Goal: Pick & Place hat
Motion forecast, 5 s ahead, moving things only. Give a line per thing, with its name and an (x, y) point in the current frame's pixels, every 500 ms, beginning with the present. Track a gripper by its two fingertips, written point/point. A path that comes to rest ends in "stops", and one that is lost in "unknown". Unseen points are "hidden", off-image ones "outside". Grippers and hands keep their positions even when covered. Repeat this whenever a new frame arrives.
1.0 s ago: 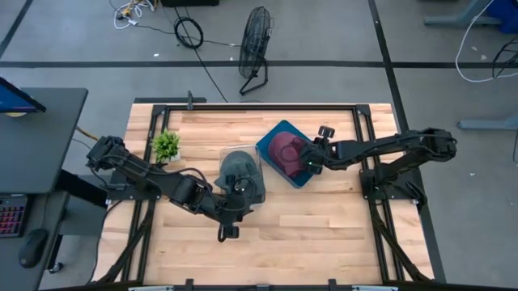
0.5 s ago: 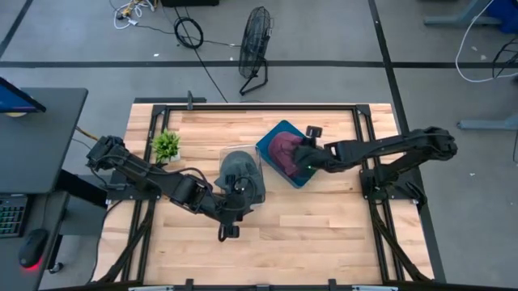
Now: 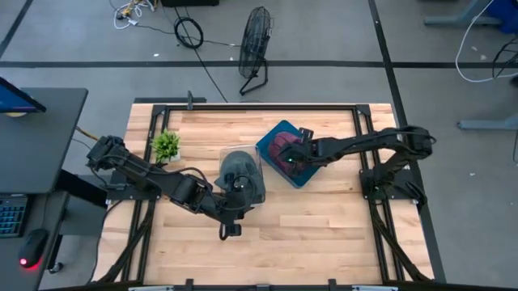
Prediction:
robot's left gripper: (253, 200)/(253, 207) (253, 199)/(253, 207) (242, 188)/(244, 196) (198, 155)/(202, 162) (192, 168)/(195, 174) (199, 173)/(198, 180) (198, 163)/(198, 169) (196, 161)/(196, 168) (201, 171)/(200, 177) stops
robot's right gripper: (291, 149)/(291, 149) (293, 157)/(293, 157) (292, 157)/(294, 150) (316, 150)/(318, 142) (329, 157)/(329, 150) (336, 166)/(336, 159) (340, 161)/(339, 154) (329, 167)/(329, 161) (325, 171)/(325, 165) stops

